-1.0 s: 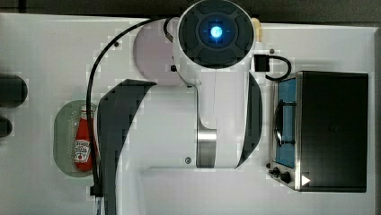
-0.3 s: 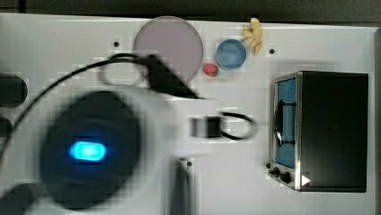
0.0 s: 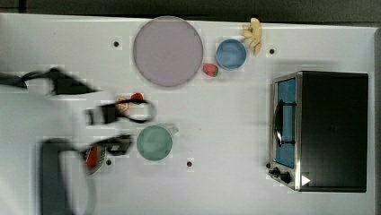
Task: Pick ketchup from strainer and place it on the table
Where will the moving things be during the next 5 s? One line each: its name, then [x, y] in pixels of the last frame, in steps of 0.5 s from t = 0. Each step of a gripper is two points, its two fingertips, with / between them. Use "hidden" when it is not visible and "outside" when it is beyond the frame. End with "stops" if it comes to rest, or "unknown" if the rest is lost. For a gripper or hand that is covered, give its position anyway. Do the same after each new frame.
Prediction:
red ketchup bottle: [86, 140] [86, 140] [86, 140] [86, 140] [86, 140] [86, 140] [85, 139] [76, 135] [59, 127] [114, 97] [163, 76]
gripper: [119, 139]/[84, 119] [60, 162]/[23, 155] [65, 159]/[32, 157] [88, 161]/[60, 163] [95, 155]/[68, 157] [96, 149]/[71, 148] [94, 149]/[77, 148] [81, 151]/[63, 148] [52, 144]/[30, 139] [92, 120]/[71, 112] [184, 94]/[165, 84]

